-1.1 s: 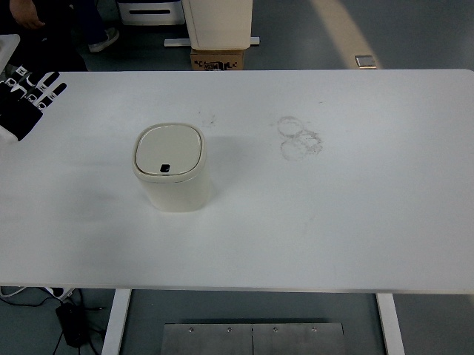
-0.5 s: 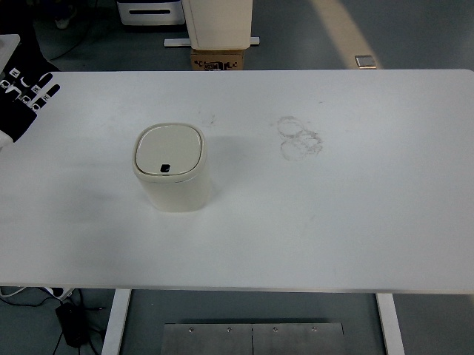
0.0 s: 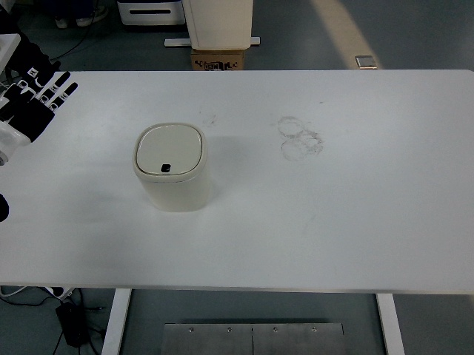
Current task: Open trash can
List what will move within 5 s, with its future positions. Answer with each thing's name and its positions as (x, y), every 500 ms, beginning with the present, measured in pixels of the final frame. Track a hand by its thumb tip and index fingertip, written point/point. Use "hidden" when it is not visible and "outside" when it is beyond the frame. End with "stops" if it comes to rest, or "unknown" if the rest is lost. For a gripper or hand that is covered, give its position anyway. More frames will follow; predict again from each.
black and white robot hand: (31, 94)/(46, 58) (27, 90)/(42, 52) (47, 64)/(47, 35) (103, 57)/(100, 15) (130, 87)/(142, 32) (130, 126)/(160, 68) (142, 146)/(181, 88) (140, 162)/(183, 103) (131, 189)/(176, 130) (146, 201)/(193, 144) (146, 202)/(193, 145)

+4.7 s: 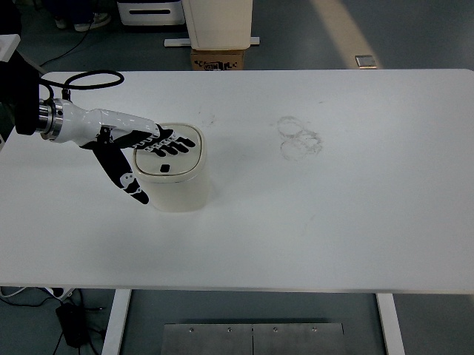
small cream trash can with hinged lid: (172, 167) (172, 167) (172, 167) (172, 166) (170, 153) stops
black and white robot hand: (147, 202)/(194, 145) (145, 202)/(192, 145) (144, 202)/(190, 145) (147, 189)/(193, 131) (144, 115)/(183, 50) (56, 48)/(85, 24) (19, 28)/(25, 8) (15, 35)/(17, 31) (13, 41)/(21, 53) (9, 63)/(18, 63) (2, 89)/(13, 73)

